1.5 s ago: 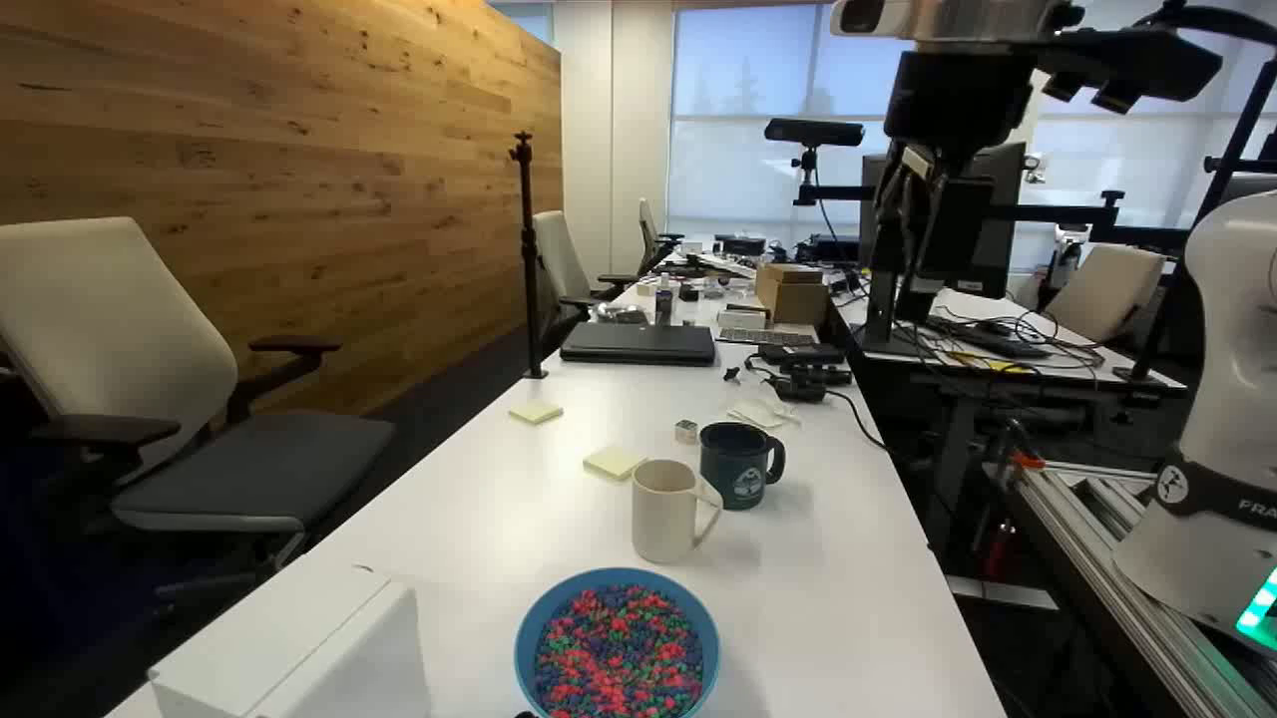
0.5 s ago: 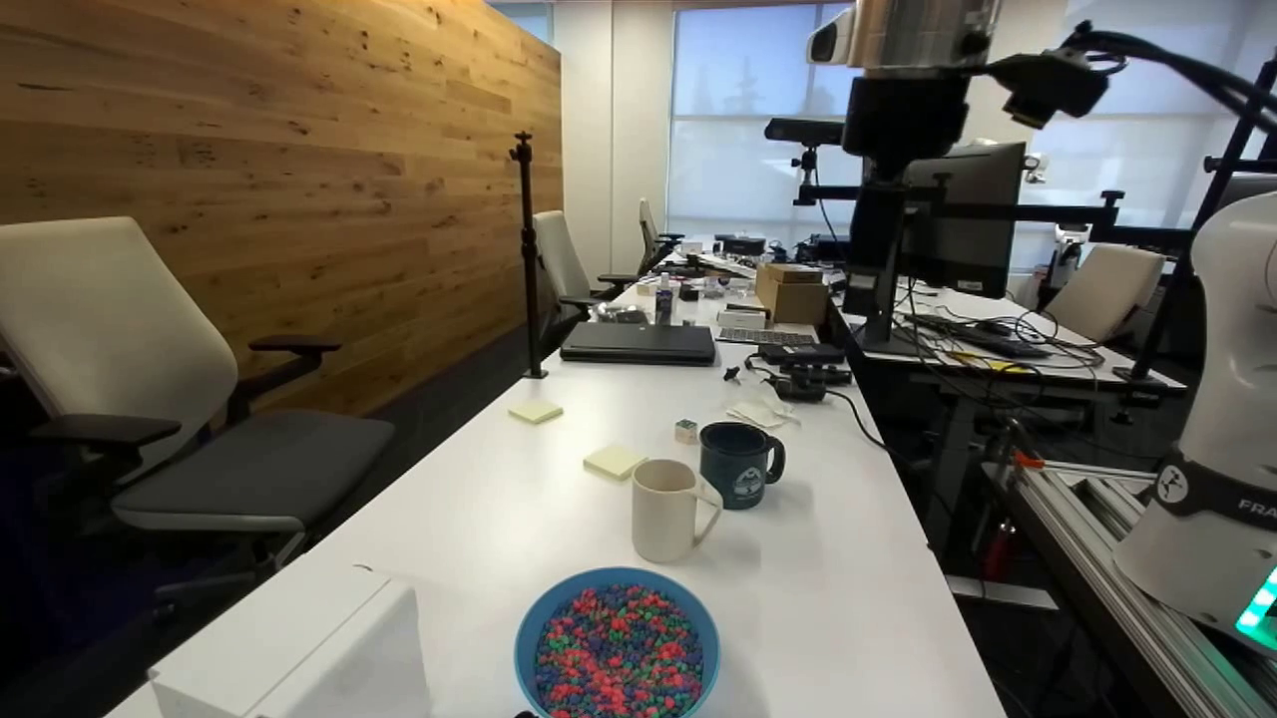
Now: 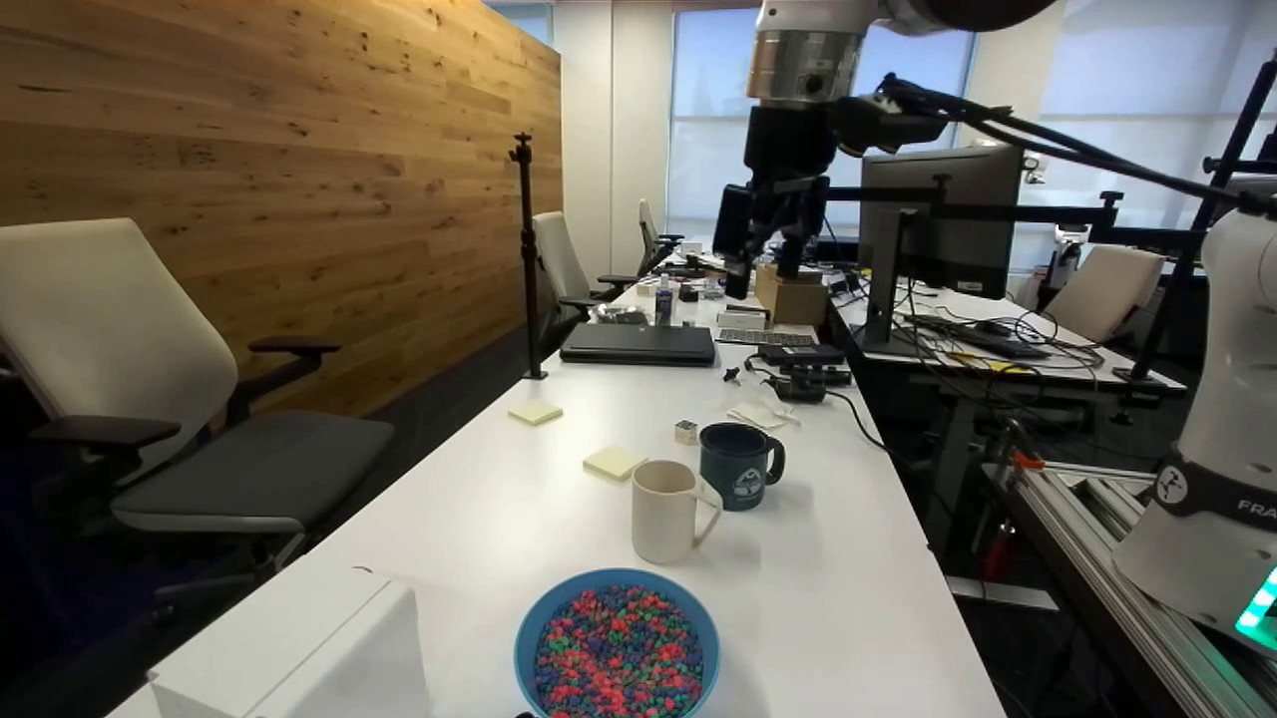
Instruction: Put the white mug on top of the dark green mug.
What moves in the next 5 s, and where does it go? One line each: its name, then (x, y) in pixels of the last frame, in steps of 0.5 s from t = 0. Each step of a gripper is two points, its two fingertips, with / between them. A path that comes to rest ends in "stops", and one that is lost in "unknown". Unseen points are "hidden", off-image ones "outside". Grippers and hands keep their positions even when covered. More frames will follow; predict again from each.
gripper: (784, 277)/(737, 295) (719, 250)/(663, 260) (725, 303)/(674, 322) (699, 339)/(654, 358) (696, 357)/(660, 380) (694, 367)/(674, 391) (704, 376)/(688, 402) (701, 389)/(684, 416) (687, 402)/(670, 431) (673, 412)/(653, 444) (665, 406)/(643, 437)

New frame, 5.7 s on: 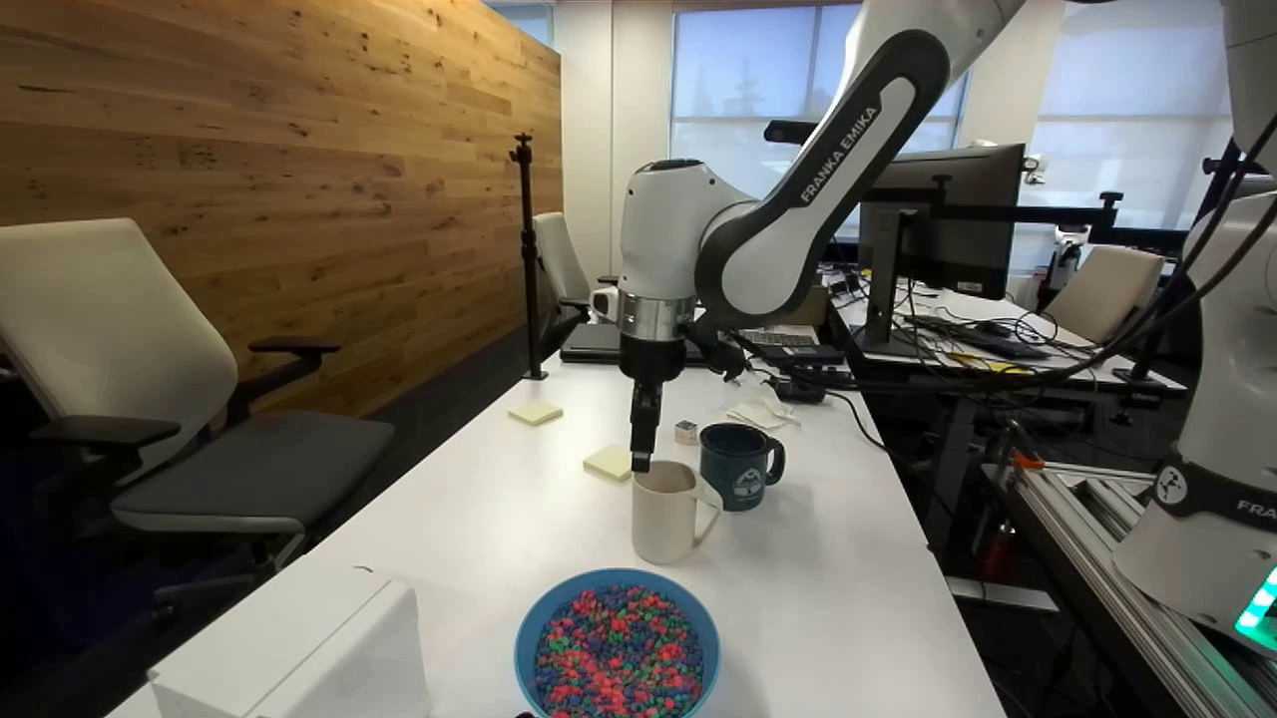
white mug: (668, 511) (661, 514) (635, 499) (632, 501) (634, 502) (632, 506) stops
gripper: (643, 430)/(640, 469) (631, 439)/(630, 478) (623, 442)/(622, 483) (623, 442)/(622, 483) (623, 442)/(622, 483) (623, 443)/(622, 484) (620, 439)/(619, 480) (622, 416)/(619, 454) (639, 428)/(636, 465) (635, 452)/(635, 481) (629, 466)/(629, 475)

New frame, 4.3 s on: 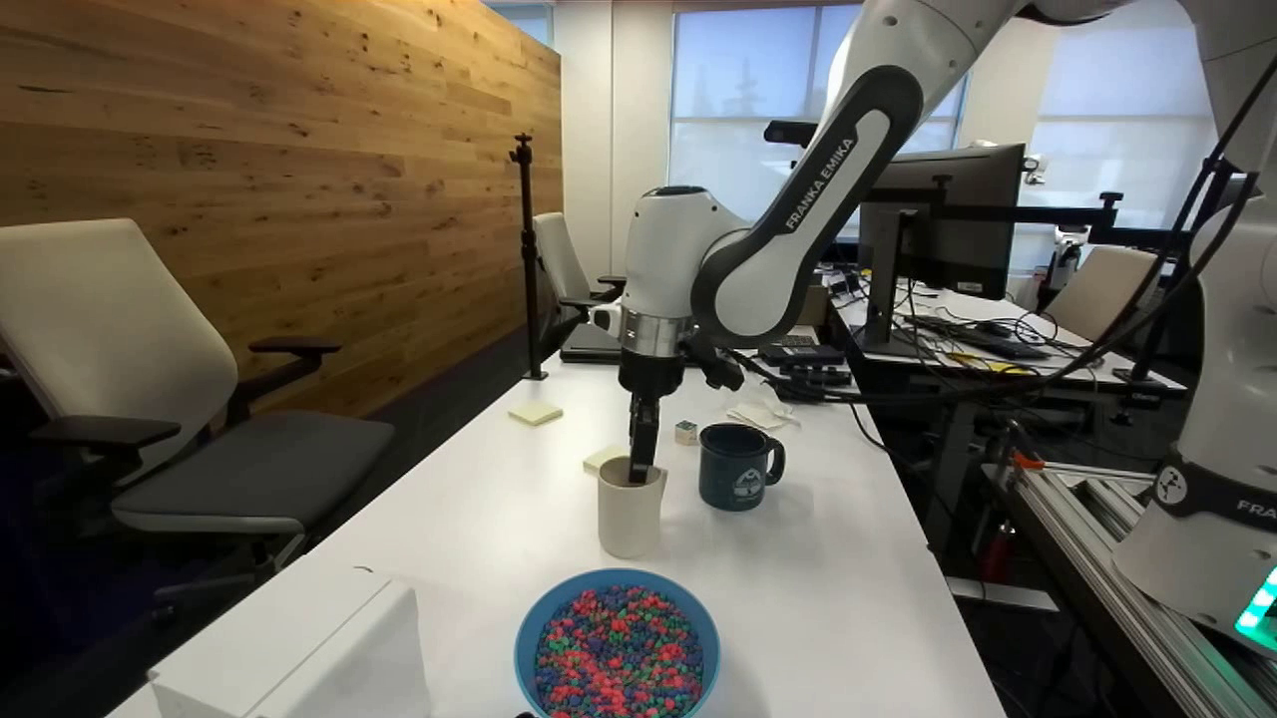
white mug: (631, 509) (626, 509) (621, 509) (617, 509) (627, 519) (637, 526) (649, 496) (686, 478) (697, 445) (694, 433) (707, 427)
gripper: (637, 444)/(636, 480) (631, 461)/(631, 477) (624, 466)/(624, 474) (621, 472)/(619, 480) (638, 514)/(632, 522) (660, 492)/(652, 499) (672, 467)/(664, 473) (711, 451)/(703, 456) (725, 418)/(716, 421) (717, 411)/(707, 414) (746, 406)/(736, 408)

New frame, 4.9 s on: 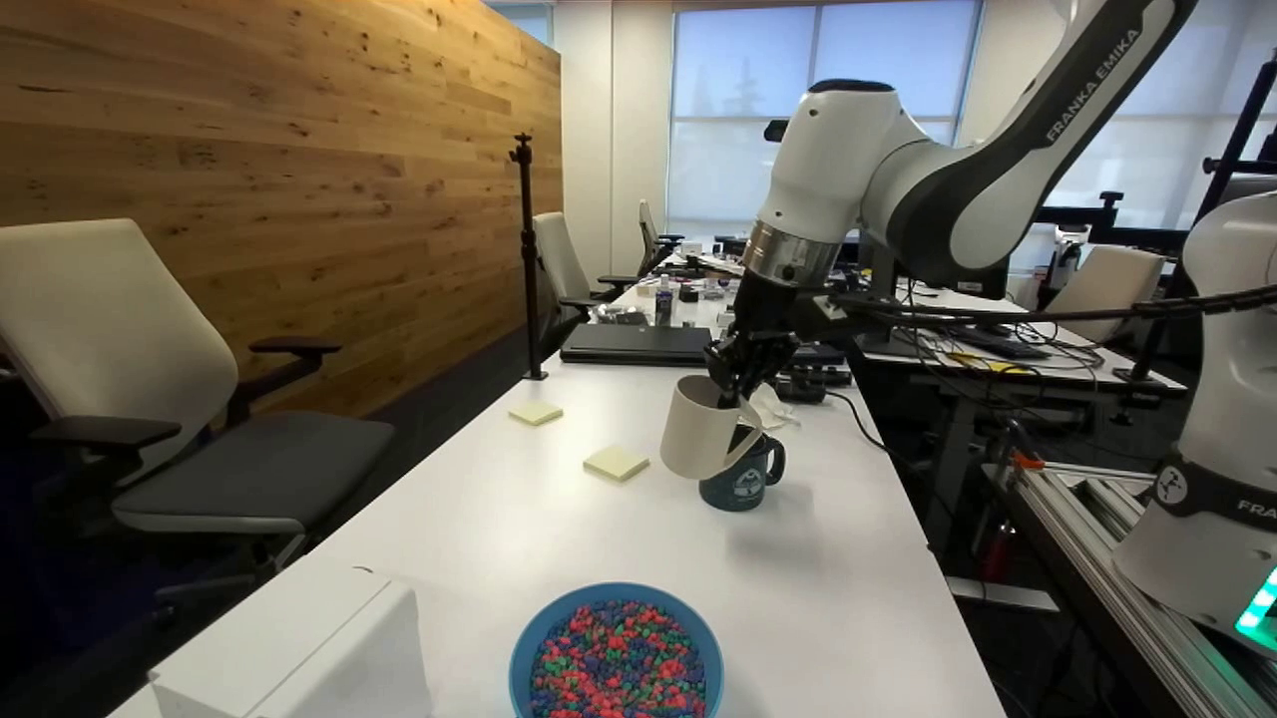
white mug: (702, 429) (720, 424) (738, 419) (752, 413) (751, 413) (736, 411) stops
gripper: (733, 408)/(723, 410) (774, 388)/(764, 390) (780, 391)/(769, 391) (786, 399)/(775, 400) (784, 397)/(773, 397) (765, 402)/(755, 401) (773, 405)/(762, 404) stops

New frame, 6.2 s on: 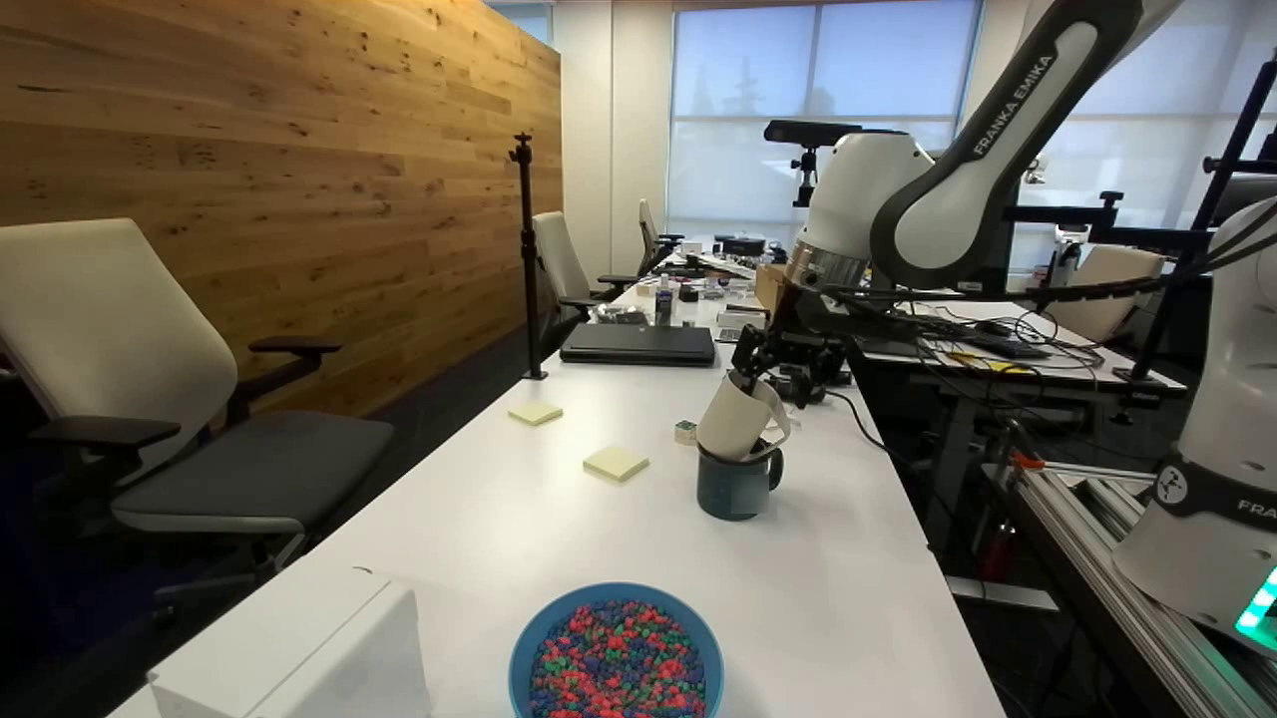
gripper: (793, 406)/(744, 401) (797, 404)/(742, 398) (793, 400)/(739, 395) (787, 394)/(733, 389) (787, 385)/(733, 382) (783, 377)/(732, 377) (777, 381)/(733, 387) (787, 375)/(742, 382) (789, 364)/(743, 368) (785, 365)/(740, 370) (768, 366)/(729, 377)

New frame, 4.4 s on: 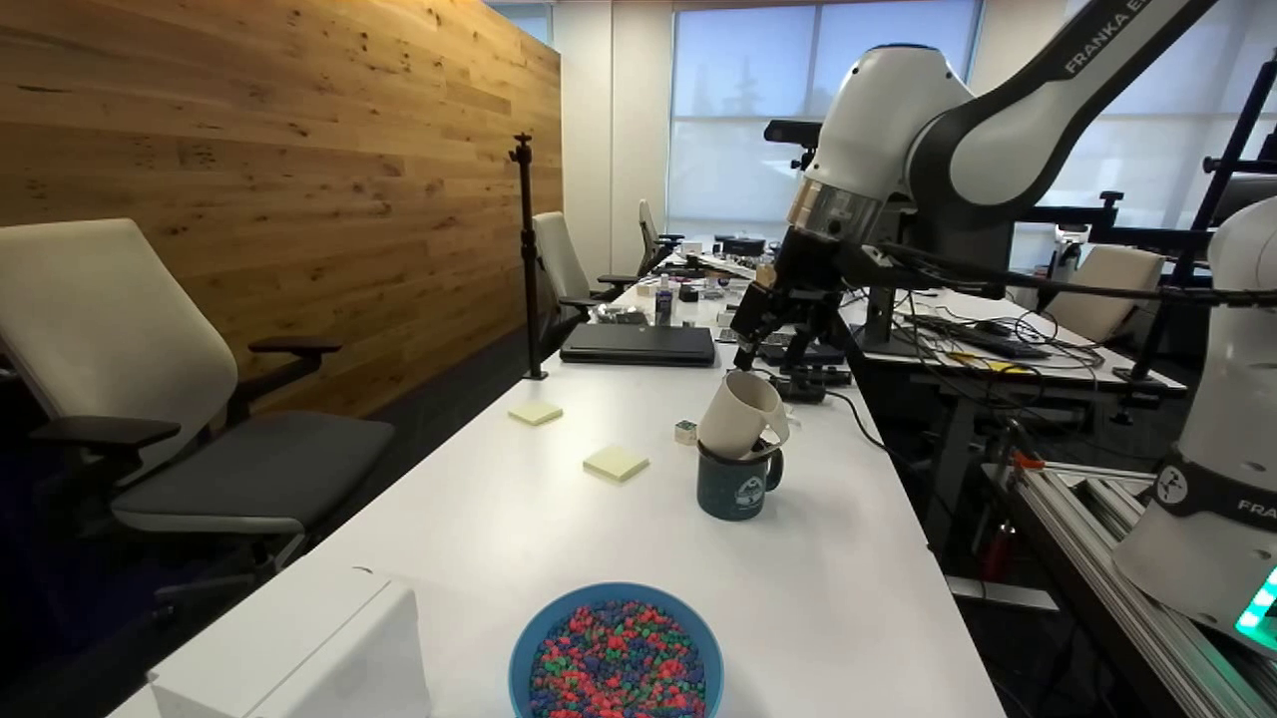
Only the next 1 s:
gripper: (787, 363)/(741, 368) (773, 369)/(733, 379) (743, 364)/(712, 378)

